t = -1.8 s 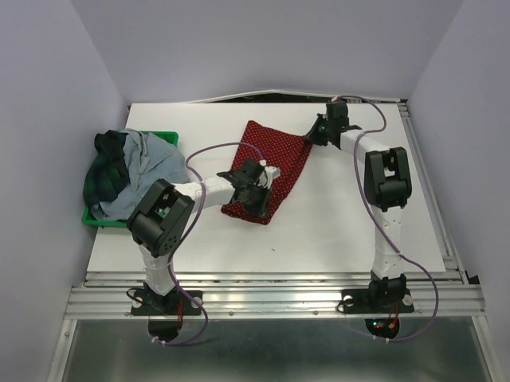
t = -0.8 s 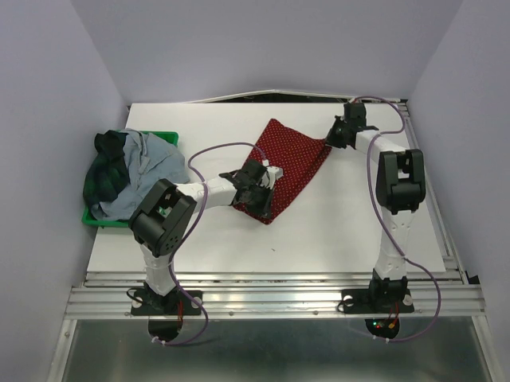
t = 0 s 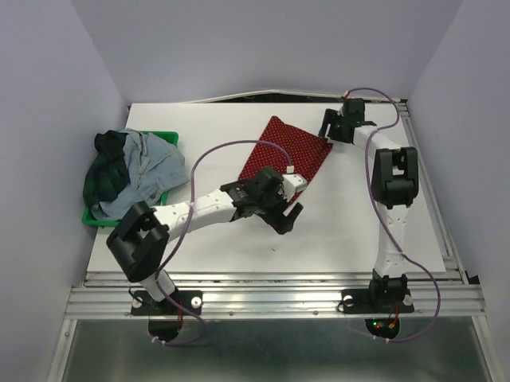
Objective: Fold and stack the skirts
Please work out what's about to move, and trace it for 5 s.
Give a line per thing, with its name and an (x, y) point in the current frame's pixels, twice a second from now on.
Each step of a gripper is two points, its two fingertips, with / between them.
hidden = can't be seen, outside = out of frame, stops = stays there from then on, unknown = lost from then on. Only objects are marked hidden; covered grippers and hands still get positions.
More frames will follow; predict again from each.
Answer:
red polka-dot skirt: (284, 167) (284, 167) (285, 169) (285, 171) (283, 171) (280, 174) (275, 182) (270, 190) (269, 193) (269, 194) (271, 204)
robot's left gripper: (275, 211)/(291, 227) (250, 187)/(255, 190) (255, 207)/(255, 207) (259, 194)/(265, 208) (262, 209)/(261, 226) (269, 208)/(268, 217) (274, 214)/(274, 214) (274, 229)/(273, 231) (277, 234)/(276, 252) (281, 236)/(281, 236) (280, 252)/(280, 252)
robot's right gripper: (321, 134)/(338, 138) (300, 126)/(318, 129) (285, 151)/(302, 153) (285, 159)/(300, 157) (274, 182)/(280, 181) (276, 191)/(279, 191) (275, 195)/(278, 195) (271, 212)/(273, 211) (271, 212)/(273, 212) (272, 213)/(273, 212) (268, 198)/(272, 197)

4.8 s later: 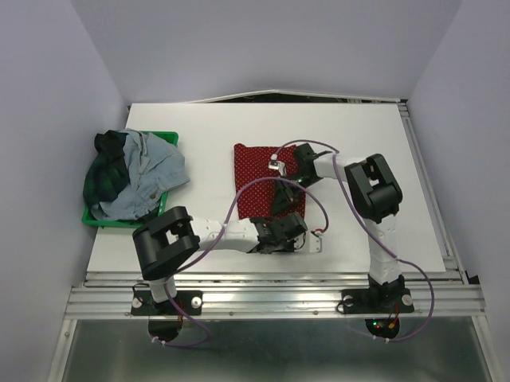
red polka-dot skirt: (269, 195) (273, 214) (275, 213) (276, 220) (276, 220) (275, 220) (275, 220) (275, 220) (275, 220) (274, 218) (274, 214)
robot's left gripper: (280, 240)/(280, 240) (279, 264)/(279, 264) (287, 247)/(287, 248) (282, 211)/(282, 212) (281, 199)/(281, 199) (277, 181)/(276, 198) (257, 151)/(269, 176) (263, 187)/(274, 199) (259, 203)/(267, 202) (251, 182)/(266, 183) (198, 131)/(223, 131)
robot's right gripper: (272, 214)/(274, 213) (269, 154)/(275, 151) (270, 177)/(272, 176) (268, 196)/(269, 195) (267, 202)/(268, 202) (267, 202)/(268, 201) (263, 180)/(268, 176) (285, 163)/(291, 160) (273, 210)/(279, 212) (276, 191)/(287, 191) (255, 219)/(277, 209)

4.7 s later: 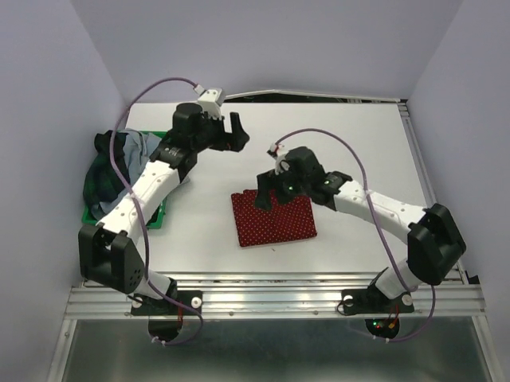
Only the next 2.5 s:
red polka-dot skirt: (274, 216) (273, 213) (316, 177) (347, 149) (356, 137) (358, 135)
robot's left gripper: (224, 133)/(247, 137) (189, 143)/(215, 142) (195, 151)/(220, 154) (209, 148)/(231, 154) (211, 154)/(232, 160) (210, 141)/(231, 150)
robot's right gripper: (256, 201)/(276, 192) (259, 217)/(282, 209) (303, 182)/(326, 178) (337, 154)/(358, 147) (347, 140)/(368, 134) (358, 108)/(382, 103)

